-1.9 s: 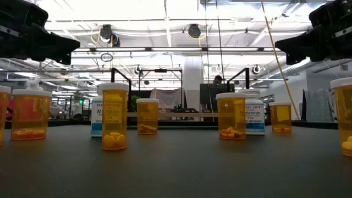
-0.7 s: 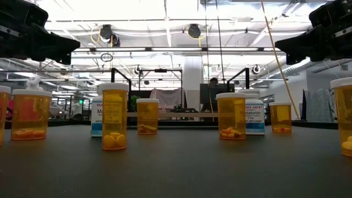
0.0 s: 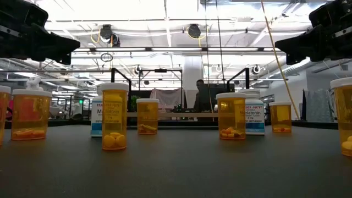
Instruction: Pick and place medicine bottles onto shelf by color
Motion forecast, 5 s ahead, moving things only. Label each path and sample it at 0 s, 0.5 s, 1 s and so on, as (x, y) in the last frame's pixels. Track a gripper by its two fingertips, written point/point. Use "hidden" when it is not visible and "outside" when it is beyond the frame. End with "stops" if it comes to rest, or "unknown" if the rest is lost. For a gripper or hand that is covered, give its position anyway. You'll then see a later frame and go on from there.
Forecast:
right gripper: (275, 45)/(277, 43) (275, 45)/(277, 43) (275, 45)/(277, 43) (275, 45)/(277, 43) (275, 45)/(277, 43) (275, 45)/(277, 43) (272, 50)/(273, 48) (261, 45)/(263, 44) (256, 54)/(256, 53) (264, 72)/(263, 71) (274, 87)/(268, 86)

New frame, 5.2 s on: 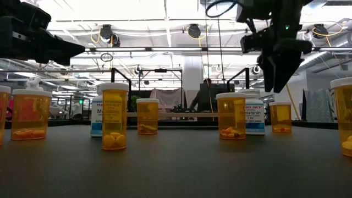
amber pill bottle with few red and orange pills: (281, 117) (281, 117) (281, 117) (259, 92) (237, 66) (219, 47) (218, 56) (215, 76) (212, 96) (212, 101) (213, 105)
right gripper: (277, 93)/(268, 92) (285, 109)/(276, 107) (284, 113)/(277, 111) (260, 87)/(256, 87) (237, 60)/(235, 62) (218, 41)/(218, 44) (216, 51)/(219, 53) (213, 72)/(215, 73) (210, 92)/(212, 92) (211, 98)/(212, 97) (211, 102)/(213, 101)

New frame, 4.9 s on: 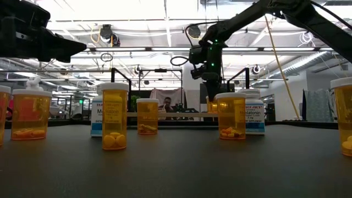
left gripper: (86, 47)/(84, 46) (86, 47)/(84, 46) (85, 46)/(83, 45) (84, 45)/(82, 44) (83, 26)/(82, 25) (102, 22)/(101, 21) (117, 35)/(119, 34) (145, 42)/(147, 37) (175, 46)/(178, 37) (203, 57)/(210, 47) (231, 82)/(223, 85)
right gripper: (211, 102)/(213, 101) (212, 102)/(214, 101) (212, 66)/(214, 65) (212, 30)/(213, 29) (218, 27)/(217, 19) (228, 51)/(227, 42) (233, 52)/(233, 41) (235, 52)/(236, 41) (236, 52)/(237, 42) (238, 50)/(239, 40) (246, 42)/(248, 30)

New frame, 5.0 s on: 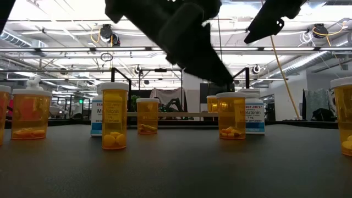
amber pill bottle with orange capsules: (232, 116) (232, 116) (231, 106) (207, 63) (187, 30) (190, 30) (194, 23) (200, 16) (207, 6) (206, 4) (206, 2)
left gripper: (231, 82)/(223, 85) (239, 107)/(232, 104) (238, 93)/(231, 92) (212, 50)/(208, 53) (190, 18)/(188, 24) (193, 18)/(191, 24) (197, 10)/(195, 17) (197, 5)/(195, 11) (195, 7)/(193, 10) (201, 2)/(200, 7) (204, 2)/(202, 8)
right gripper: (246, 42)/(248, 30) (244, 41)/(246, 28) (243, 41)/(246, 28) (237, 38)/(240, 26) (219, 33)/(222, 25) (193, 31)/(200, 40) (190, 30)/(201, 37) (197, 23)/(202, 29) (204, 10)/(206, 18) (202, 7)/(205, 14) (201, 4)/(204, 12)

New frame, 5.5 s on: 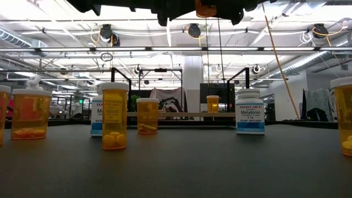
amber pill bottle with orange capsules: (206, 1) (202, 2) (202, 4) (199, 24) (199, 38) (200, 47) stops
left gripper: (207, 2)/(205, 9) (205, 4)/(202, 11) (205, 8)/(202, 13) (203, 23)/(200, 29) (203, 37)/(199, 42) (205, 47)/(200, 51) stops
right gripper: (201, 2)/(204, 9) (197, 4)/(200, 12) (197, 9)/(202, 15) (220, 24)/(222, 15) (217, 31)/(219, 23) (203, 34)/(204, 35) (206, 40)/(205, 40) (205, 39)/(208, 39) (202, 37)/(210, 37) stops

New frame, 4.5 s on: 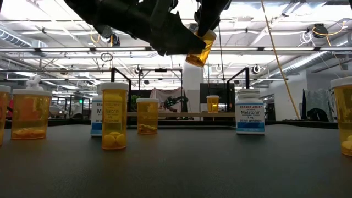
left gripper: (206, 46)/(201, 51) (206, 46)/(201, 51) (206, 46)/(201, 51) (206, 46)/(201, 51) (206, 46)/(201, 51) (206, 45)/(201, 51) (206, 45)/(201, 51) (206, 45)/(201, 51) (203, 44)/(198, 50) (199, 42)/(194, 50) (196, 41)/(191, 50)
right gripper: (200, 37)/(212, 35) (201, 35)/(211, 34) (205, 30)/(208, 32) (209, 31)/(202, 32) (205, 38)/(207, 36) (201, 37)/(210, 35) (200, 31)/(210, 32) (204, 36)/(207, 36) (204, 39)/(207, 38) (203, 40)/(207, 40) (202, 41)/(207, 41)

